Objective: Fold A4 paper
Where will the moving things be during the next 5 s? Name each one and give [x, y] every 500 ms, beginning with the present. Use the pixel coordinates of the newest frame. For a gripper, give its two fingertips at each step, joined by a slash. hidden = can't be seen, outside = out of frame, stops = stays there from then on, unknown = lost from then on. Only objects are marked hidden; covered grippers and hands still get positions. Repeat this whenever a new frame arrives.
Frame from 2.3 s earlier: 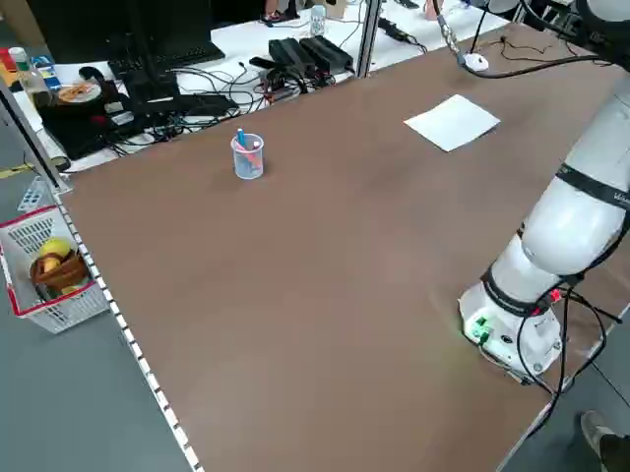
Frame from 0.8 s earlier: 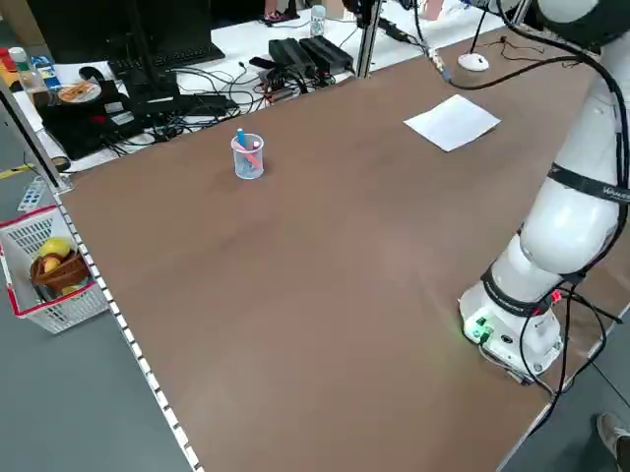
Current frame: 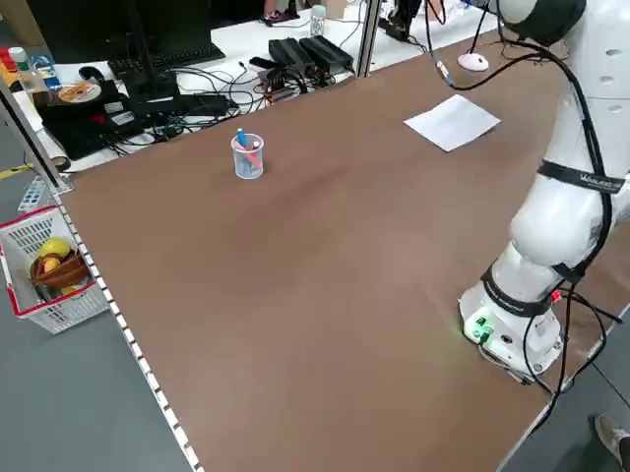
left gripper: [402, 39]/[407, 40] [408, 63]/[412, 64] [412, 94]/[416, 95] [412, 110]/[416, 111] [412, 123]/[416, 124] stops
right gripper: [503, 46]/[507, 47] [501, 76]/[505, 78] [500, 99]/[504, 101] [497, 109]/[501, 111] [493, 116]/[497, 118] [490, 112]/[493, 114] [491, 105]/[494, 107] [491, 101]/[493, 103] [489, 100]/[492, 102] [485, 104]/[488, 106] [482, 108]/[485, 110]

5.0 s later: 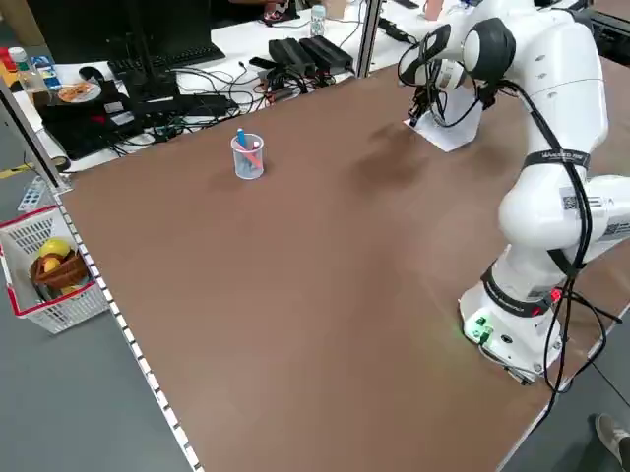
white A4 paper sheet: [447, 119] [444, 124] [441, 128] stops
left gripper: [411, 126]/[414, 127] [408, 126]/[412, 127] [403, 125]/[407, 126] [392, 119]/[396, 120] [382, 113]/[386, 114] [369, 105]/[373, 106] [352, 94]/[356, 95] [334, 85]/[338, 86] [318, 80]/[322, 81] outside outside
right gripper: [482, 108]/[485, 110] [474, 119]/[477, 121] [466, 128]/[470, 130] [462, 129]/[466, 131] [459, 129]/[463, 131] [454, 128]/[458, 130] [447, 124]/[451, 125] [440, 119]/[444, 120] [436, 111]/[440, 113] [442, 92]/[446, 94] [448, 73]/[452, 75]

